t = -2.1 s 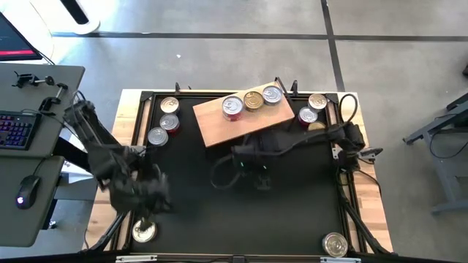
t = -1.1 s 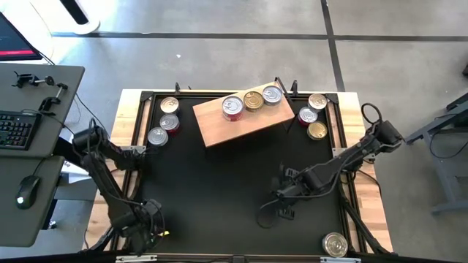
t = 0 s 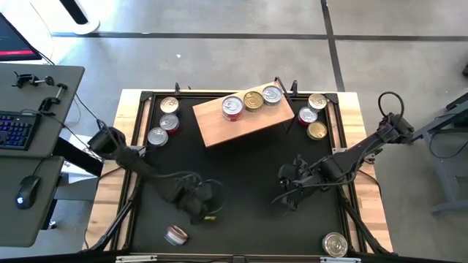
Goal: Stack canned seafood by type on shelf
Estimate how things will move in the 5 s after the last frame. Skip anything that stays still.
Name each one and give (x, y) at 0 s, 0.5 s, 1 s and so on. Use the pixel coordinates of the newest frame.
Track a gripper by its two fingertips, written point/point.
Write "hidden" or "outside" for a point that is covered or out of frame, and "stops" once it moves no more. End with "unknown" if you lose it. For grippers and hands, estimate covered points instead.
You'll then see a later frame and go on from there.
can with blue and red label: (176, 236) (189, 246) (209, 234) (217, 230) (217, 230) (214, 229) (212, 227) (209, 225) (205, 225) hidden hidden
left gripper: (210, 199)/(196, 213) (186, 235)/(177, 253) (206, 229)/(199, 244) (203, 227)/(192, 245) (205, 229)/(193, 246) (208, 224)/(199, 242) (204, 225)/(201, 242) (205, 226)/(203, 241) (203, 224)/(201, 239) (198, 218)/(195, 232) (182, 196)/(177, 203)
right gripper: (282, 169)/(279, 186) (282, 167)/(279, 185) (282, 167)/(279, 185) (268, 180)/(264, 204) (241, 204)/(239, 229) (221, 218)/(221, 238) (212, 217)/(211, 237) (209, 216)/(208, 235) (206, 216)/(204, 234) (202, 215)/(201, 232) (207, 196)/(206, 213)

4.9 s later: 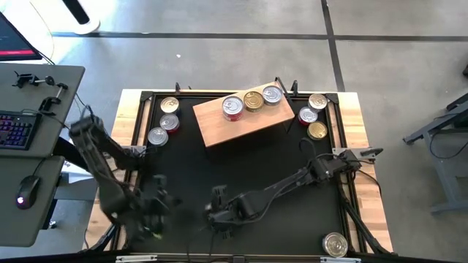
left gripper: (181, 201)/(177, 207) (183, 178)/(180, 183) (187, 159)/(184, 163) (188, 147)/(185, 150) (182, 142)/(180, 145) (185, 143)/(183, 146) stops
right gripper: (207, 207)/(205, 225) (210, 148)/(210, 166) (211, 117)/(213, 135) (210, 109)/(214, 127) (210, 109)/(214, 126) (210, 110)/(214, 128) (210, 110)/(214, 127) (210, 109)/(214, 127) (211, 109)/(214, 126) (211, 106)/(214, 129) (213, 105)/(215, 129)

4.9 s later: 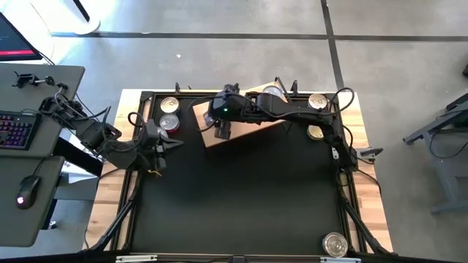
left gripper: (185, 142)/(183, 145) (195, 146)/(193, 148) (212, 132)/(211, 134) (213, 109)/(211, 111) (213, 107)/(206, 118) (212, 107)/(204, 122) (211, 107)/(203, 123) (210, 108)/(204, 121) (210, 109)/(208, 111) stops
right gripper: (212, 105)/(215, 129) (215, 106)/(216, 129) (222, 116)/(221, 134) (220, 111)/(217, 129) (220, 113)/(218, 129) (219, 115)/(217, 130) (218, 117)/(215, 131) (221, 125)/(217, 137) (219, 123)/(216, 136) (220, 122)/(217, 134) (224, 125)/(222, 137)

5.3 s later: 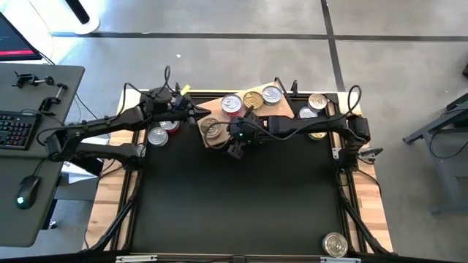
can with blue and red label: (211, 129) (210, 129) (210, 127) (209, 122) (208, 118) stops
gold can with pale label: (317, 131) (317, 131) (317, 131) (317, 131) (317, 131) (317, 131) hidden hidden hidden hidden (229, 197)
left gripper: (212, 111)/(210, 113) (196, 120)/(195, 123) (187, 133)/(185, 136) (184, 138)/(181, 140) (181, 141)/(179, 144) (188, 140)/(186, 142) (199, 138)/(197, 140) (201, 138)/(199, 140) (203, 143)/(201, 145) (206, 165)/(202, 171) (209, 188)/(204, 196)
right gripper: (227, 126)/(225, 139) (223, 128)/(220, 141) (223, 130)/(220, 142) (232, 132)/(230, 143) (252, 132)/(250, 146) (293, 127)/(291, 149) (302, 121)/(300, 141) (304, 128)/(301, 147) (299, 138)/(296, 157) (268, 161)/(268, 180) (237, 183)/(240, 202)

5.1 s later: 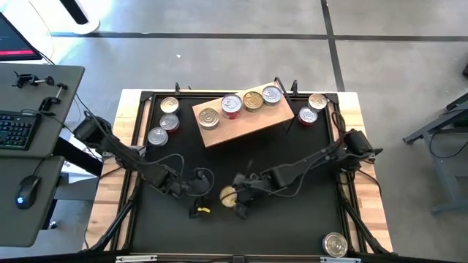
left gripper: (210, 191)/(204, 199) (221, 193)/(215, 200) (225, 194)/(220, 200) (223, 194)/(219, 200) (222, 194)/(218, 200) (216, 189)/(213, 194) (206, 178)/(203, 182) (205, 174)/(202, 177) (203, 170)/(201, 172) stops
right gripper: (233, 186)/(236, 205) (237, 187)/(241, 203) (238, 187)/(241, 202) (234, 187)/(238, 204) (230, 187)/(234, 204) (228, 178)/(233, 196) (229, 164)/(234, 185) (224, 176)/(233, 194) (220, 186)/(232, 202) (219, 188)/(230, 200) (232, 155)/(242, 168)

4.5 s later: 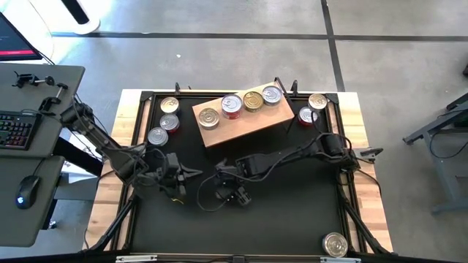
gold can with pale label: (224, 194) hidden hidden (285, 105) (265, 108) (262, 101) (258, 97) (254, 98) stops
left gripper: (203, 172)/(201, 174) (201, 169)/(199, 171) (201, 163)/(199, 165) (203, 156)/(201, 159) (205, 153)/(203, 155) (205, 155)/(203, 158) (205, 158)/(203, 160) stops
right gripper: (219, 188)/(230, 200) (233, 152)/(243, 165) (252, 116)/(261, 129) (273, 99)/(279, 116) (270, 101)/(263, 119) (267, 94)/(258, 111) (263, 90)/(255, 107) (259, 91)/(252, 108) (259, 90)/(251, 107) stops

